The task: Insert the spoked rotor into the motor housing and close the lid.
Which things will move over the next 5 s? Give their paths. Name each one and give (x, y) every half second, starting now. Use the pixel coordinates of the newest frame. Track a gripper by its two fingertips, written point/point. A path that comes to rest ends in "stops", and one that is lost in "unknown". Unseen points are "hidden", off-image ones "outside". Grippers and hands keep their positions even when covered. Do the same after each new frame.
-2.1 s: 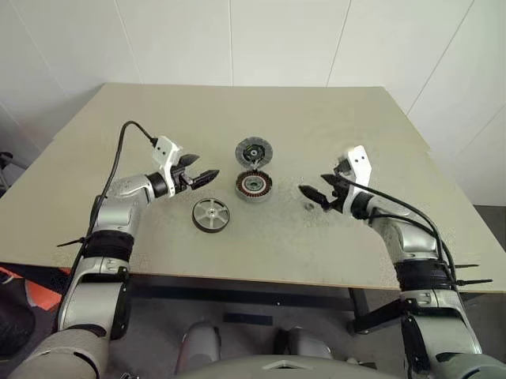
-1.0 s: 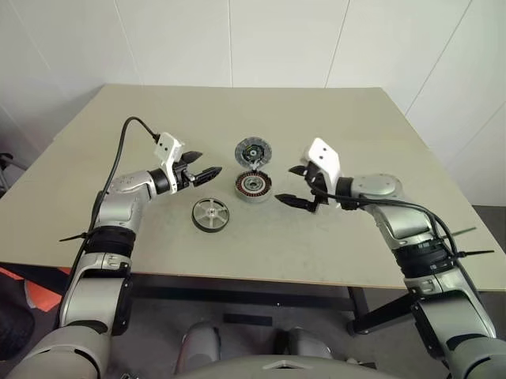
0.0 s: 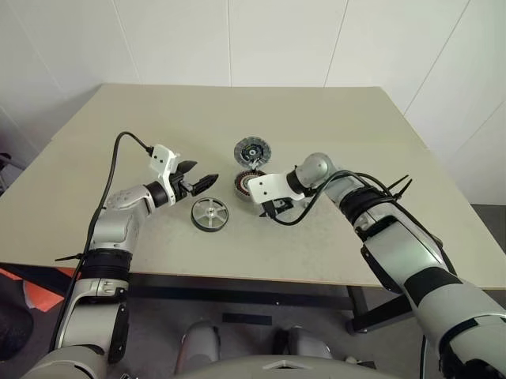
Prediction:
motor housing with copper coils: (253, 186) (252, 187) (251, 188) (251, 188) (253, 187) (257, 184) (258, 189) (266, 200) (268, 205) stops
round motor lid with circuit board: (252, 152) (250, 153) (248, 154) (248, 154) (251, 153) (264, 152) (267, 158) (275, 165) (276, 171) (272, 172) (270, 172)
right gripper: (259, 216)/(267, 181) (252, 204)/(264, 172) (251, 198)/(263, 170) (251, 197)/(262, 170) (256, 200)/(264, 172) (257, 199)/(263, 174) (259, 202)/(265, 177) (268, 212)/(274, 187) (274, 218)/(278, 192) (277, 220)/(279, 193) (277, 223)/(280, 192)

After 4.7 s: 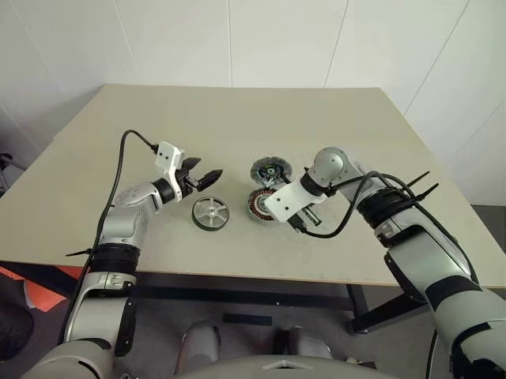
left gripper: (223, 169)/(202, 159) (225, 172)/(203, 160) (227, 166)/(207, 154) (235, 163)/(216, 149) (241, 164)/(222, 149) (240, 166)/(221, 150) (239, 167)/(221, 151) (237, 167)/(219, 152) stops
right gripper: (277, 220)/(280, 193) (277, 225)/(281, 192) (309, 190)/(316, 176) (319, 186)/(327, 180) (313, 198)/(321, 193) (309, 205)/(316, 199) (307, 209)/(314, 204) (300, 208)/(306, 202) (297, 201)/(304, 194) (300, 198)/(311, 190) (302, 195)/(319, 186)

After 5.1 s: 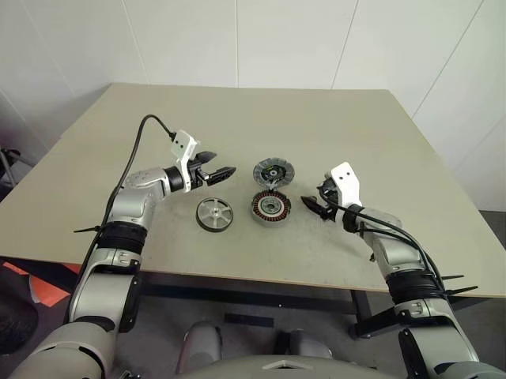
right gripper: (300, 197)/(316, 187) (301, 199)/(316, 192) (300, 201)/(308, 195) (302, 200)/(308, 196) (297, 191)/(303, 187) (281, 200)/(286, 193) (264, 208)/(269, 201) stops

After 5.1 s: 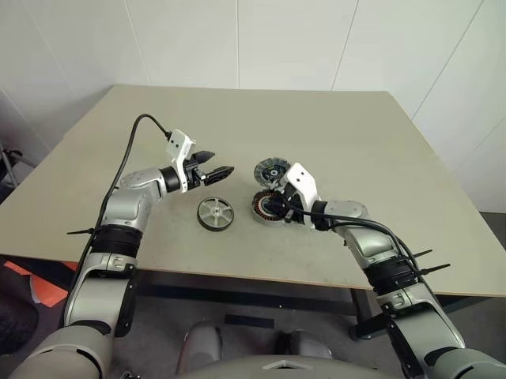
left gripper: (234, 167)/(216, 153) (234, 167)/(216, 153) (234, 167)/(216, 153) (234, 168)/(215, 154) (234, 168)/(215, 154) (235, 170)/(216, 155) (222, 189)/(206, 176) (204, 216)/(191, 208) (210, 228)/(195, 227) (225, 213)/(208, 217) (219, 211)/(209, 215)
right gripper: (263, 205)/(270, 198) (267, 204)/(274, 192) (265, 192)/(270, 189) (265, 205)/(269, 201) (268, 202)/(272, 198) (267, 203)/(271, 200) (267, 191)/(271, 189) (270, 188)/(274, 186) (271, 193)/(275, 191) (275, 196)/(279, 193) (275, 196)/(279, 193)

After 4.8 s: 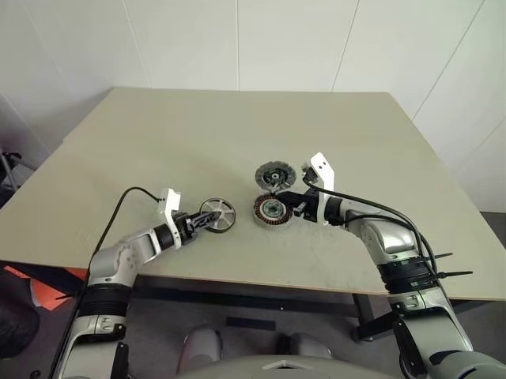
round motor lid with circuit board: (275, 176) (274, 175) (274, 175) (273, 175) (273, 175) (275, 175) (279, 175) (281, 175) (281, 175) (283, 175) (286, 175)
spoked rotor: (217, 216) (217, 214) (216, 217) (216, 215) (221, 211) (236, 207) (254, 202) (274, 194) (277, 202) (280, 204) (286, 203)
left gripper: (221, 212)/(208, 216) (215, 208)/(210, 212) (217, 216)/(211, 218) (218, 218)/(212, 219) (223, 214)/(217, 216) (237, 210)/(232, 211) (256, 204)/(250, 206) (275, 196)/(269, 199) (278, 203)/(272, 205) (281, 205)/(275, 206) (287, 204)/(281, 206)
right gripper: (275, 196)/(279, 193) (274, 196)/(278, 193) (276, 195)/(280, 192) (277, 194)/(281, 192) (284, 185)/(288, 183) (293, 182)/(297, 181) (299, 187)/(303, 186) (304, 191)/(308, 189) stops

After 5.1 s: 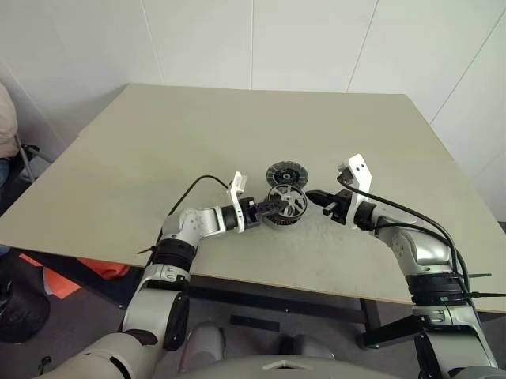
round motor lid with circuit board: (287, 175) (287, 175) (287, 175) (287, 175) (288, 177) (296, 184) (295, 186) (293, 187) (291, 188) (287, 187) (287, 187)
spoked rotor: (287, 203) (282, 206) (283, 204) (283, 204) (282, 206) (278, 212) (281, 212) (281, 212) (281, 212) (277, 212) (277, 212)
left gripper: (289, 204)/(282, 206) (283, 207)/(277, 208) (284, 205)/(278, 206) (284, 204)/(279, 206) (281, 202)/(272, 206) (265, 197)/(257, 203) (238, 182)/(231, 185) (231, 178)/(225, 180) (235, 180)/(229, 182) stops
right gripper: (305, 193)/(309, 191) (305, 193)/(309, 191) (306, 193)/(310, 191) (306, 193)/(310, 192) (306, 194)/(310, 192) (304, 196)/(308, 193) (313, 222)/(317, 219) (311, 225)/(315, 222) (290, 214)/(293, 211) (279, 208)/(282, 205) (269, 196)/(273, 193)

